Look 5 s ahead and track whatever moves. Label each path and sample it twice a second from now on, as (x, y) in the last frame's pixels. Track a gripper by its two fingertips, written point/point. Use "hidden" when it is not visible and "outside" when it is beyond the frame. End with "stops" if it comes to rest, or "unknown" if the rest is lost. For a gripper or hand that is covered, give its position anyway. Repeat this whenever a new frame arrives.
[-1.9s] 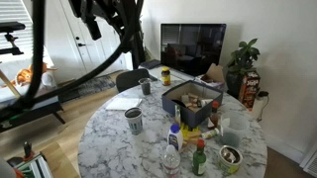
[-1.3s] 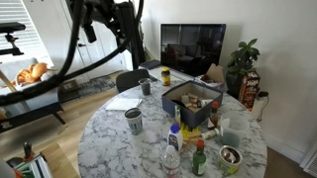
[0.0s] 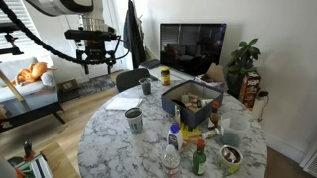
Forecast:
white patterned cup: (134, 121) (134, 121) (134, 121) (134, 121) (134, 121) (134, 121) (134, 121) (134, 121) (135, 120) (137, 117) (133, 103)
gripper: (110, 75)/(89, 75) (122, 81)/(105, 78) (136, 95)/(122, 91) (144, 108)/(130, 103) (145, 112)/(130, 108) (134, 109)/(120, 104) (131, 109)/(117, 105) (135, 111)/(122, 108) (132, 114)/(127, 113) (132, 111)/(131, 111) (128, 99)/(127, 99)

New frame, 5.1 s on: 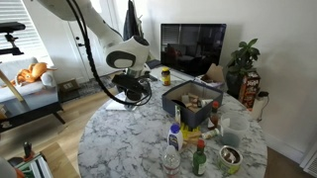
white patterned cup: (132, 99) (125, 91) (123, 85) (121, 70) (118, 58) (126, 50) (126, 50) (117, 54) (116, 61) (123, 76) (128, 84)
gripper: (127, 96)/(126, 95) (123, 88)/(122, 87) (121, 85)/(120, 85) (117, 70)/(116, 70) (116, 57)/(116, 56) (125, 48)/(124, 47) (124, 51)/(123, 50) (114, 53)/(113, 52) (112, 65)/(111, 64) (118, 75)/(117, 75) (128, 81)/(127, 81)

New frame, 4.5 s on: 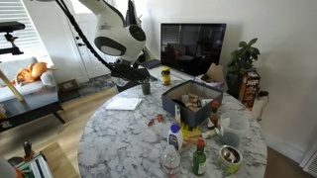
white patterned cup: (124, 77) (128, 85) (132, 93) (136, 100) (134, 101) (134, 103) (135, 105) stops
gripper: (118, 76)/(117, 75) (128, 81)/(127, 81) (129, 82)/(128, 82) (129, 99)/(129, 99) (128, 99)/(127, 100) (128, 102)/(127, 102) (129, 104)/(128, 105) (130, 104)/(128, 106) (135, 97)/(125, 102) (143, 86)/(129, 92) (154, 81)/(138, 86)

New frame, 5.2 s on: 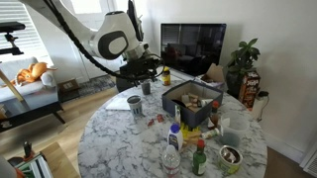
clear plastic tub: (233, 130) (233, 130) (233, 130) (233, 130) (233, 130) (233, 130) (233, 130) (235, 129) (238, 128) (241, 128) (245, 109)
gripper: (153, 82)/(138, 86) (176, 81)/(159, 83) (211, 87)/(192, 84) (225, 103)/(207, 96) (229, 106)/(211, 98) (239, 130)/(222, 116) (238, 134)/(226, 118) (239, 134)/(232, 121) (238, 135)/(236, 131) (246, 135)/(245, 135) (261, 120)/(261, 119)

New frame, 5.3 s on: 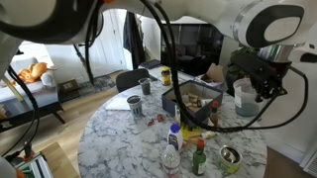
clear plastic tub: (248, 97) (215, 86) (180, 91) (169, 95) (146, 106) (137, 119) (134, 123) (133, 126) (131, 129) stops
gripper: (260, 103)/(260, 102) (228, 87)/(228, 87) (189, 91)/(188, 91) (185, 92)/(184, 92) (156, 105)/(156, 105) (147, 114)/(146, 114) (142, 121)/(141, 121) (146, 119)/(138, 120) (155, 101)/(138, 104) stops

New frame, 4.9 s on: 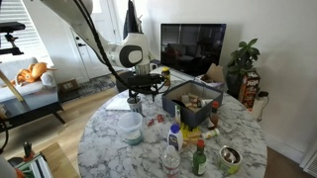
red wrapped candy: (160, 118) (160, 118) (160, 118) (160, 118) (160, 118) (159, 118) (158, 118) (157, 118) (155, 113) (148, 112) (135, 113)
gripper: (153, 101)/(137, 103) (156, 104)/(140, 105) (163, 112)/(148, 112) (163, 119)/(149, 119) (163, 121)/(150, 121) (160, 121)/(155, 122) (157, 122)/(157, 122) (157, 121)/(157, 121) (158, 113)/(158, 113) (149, 114)/(149, 114) (136, 114)/(136, 115)

